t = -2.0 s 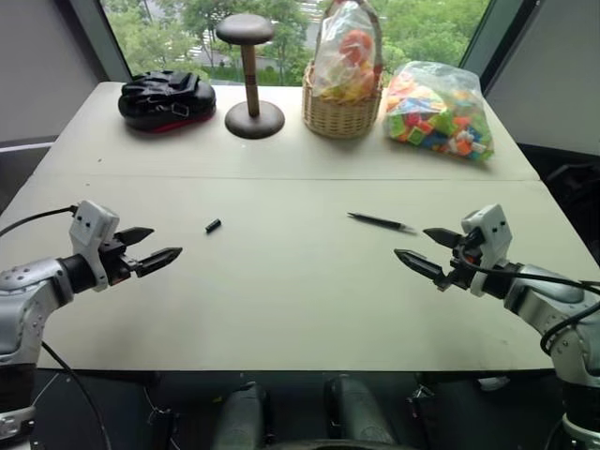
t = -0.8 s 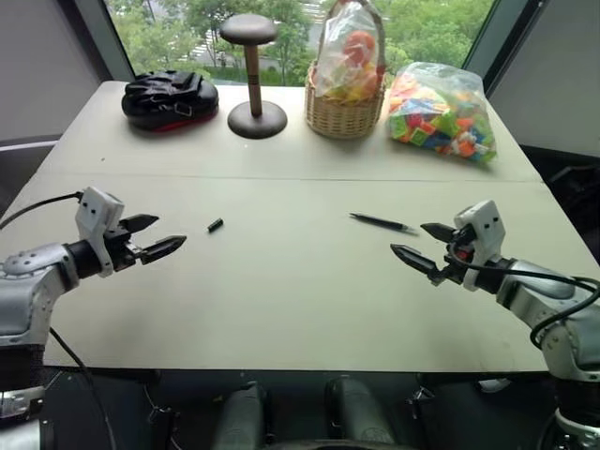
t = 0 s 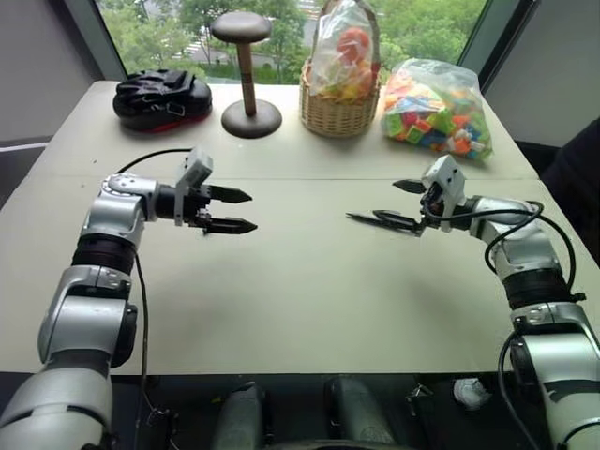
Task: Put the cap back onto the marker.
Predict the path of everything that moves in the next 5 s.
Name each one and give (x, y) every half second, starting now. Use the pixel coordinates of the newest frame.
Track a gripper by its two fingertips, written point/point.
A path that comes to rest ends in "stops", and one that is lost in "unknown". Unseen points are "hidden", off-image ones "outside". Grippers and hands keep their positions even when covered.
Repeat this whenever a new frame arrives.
black marker: (382, 222) (382, 222) (379, 223) (377, 224) (375, 224) (361, 207) (333, 240) (339, 238) (361, 228) (381, 210) (369, 216)
small black marker cap: (213, 226) (213, 226) (213, 226) (213, 226) (213, 226) (213, 226) (213, 226) (213, 226) (214, 225) (260, 199) (294, 212)
left gripper: (253, 199)/(258, 227) (238, 218)/(246, 247) (235, 223)/(244, 252) (231, 227)/(243, 256) (225, 229)/(239, 257) (171, 202)/(193, 230) (201, 213)/(220, 236) (209, 211)/(228, 231) (219, 220)/(222, 225) (266, 196)/(266, 201) (301, 209)/(300, 215)
right gripper: (392, 184)/(371, 212) (367, 206)/(356, 235) (365, 211)/(357, 231) (363, 216)/(358, 227) (361, 219)/(358, 224) (346, 202)/(344, 208) (317, 234)/(315, 241) (324, 233)/(322, 238) (344, 221)/(342, 228) (364, 205)/(363, 212) (353, 211)/(352, 218)

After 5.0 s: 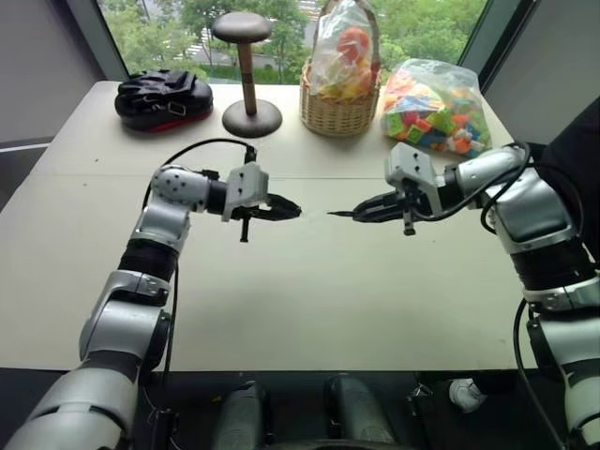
black marker: (369, 216) (362, 217) (358, 215) (357, 215) (355, 218) (355, 214) (353, 219) (353, 224) (352, 225) stops
small black marker cap: (294, 212) (302, 215) (309, 213) (308, 209) (307, 213) (308, 207) (312, 205) (297, 211) (305, 215) (310, 213) (315, 216)
left gripper: (301, 209)/(300, 215) (309, 212)/(308, 217) (317, 210)/(316, 216) (316, 206)/(315, 212) (314, 210)/(313, 216) (316, 204)/(315, 210) (320, 202)/(319, 208) (305, 209)/(304, 214) (312, 212)/(310, 217) (318, 211)/(316, 217) (322, 214)/(321, 219)
right gripper: (353, 211)/(352, 218) (346, 213)/(345, 220) (342, 211)/(341, 217) (341, 210)/(340, 217) (339, 213)/(338, 220) (340, 208)/(338, 216) (339, 210)/(337, 218) (342, 217)/(340, 225) (339, 219)/(337, 227) stops

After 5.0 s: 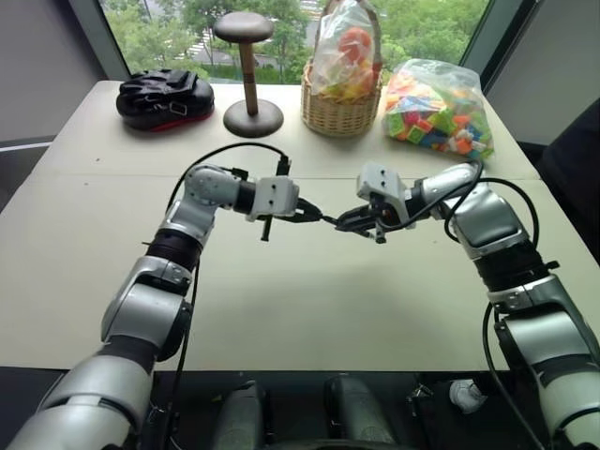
black marker: (349, 227) (346, 230) (342, 234) (340, 236) (338, 237) (337, 242) (337, 243) (340, 231) (342, 227) (342, 231) (362, 228)
small black marker cap: (315, 216) (313, 219) (311, 223) (311, 226) (311, 226) (313, 233) (310, 233) hidden hidden hidden (336, 210)
left gripper: (322, 214)/(321, 219) (320, 218)/(318, 223) (317, 222)/(315, 227) (316, 225)/(314, 230) (316, 225)/(313, 231) (316, 231)/(312, 235) (312, 232)/(309, 236) (324, 219)/(318, 243) (332, 216)/(326, 238) (329, 215)/(325, 236) (297, 196)/(296, 216)
right gripper: (337, 221)/(335, 228) (333, 225)/(331, 231) (330, 228)/(327, 234) (328, 231)/(325, 237) (326, 231)/(323, 237) (322, 234)/(320, 241) (322, 235)/(319, 242) (324, 224)/(322, 231) (329, 220)/(327, 227) (330, 223)/(328, 229) (350, 219)/(347, 224)

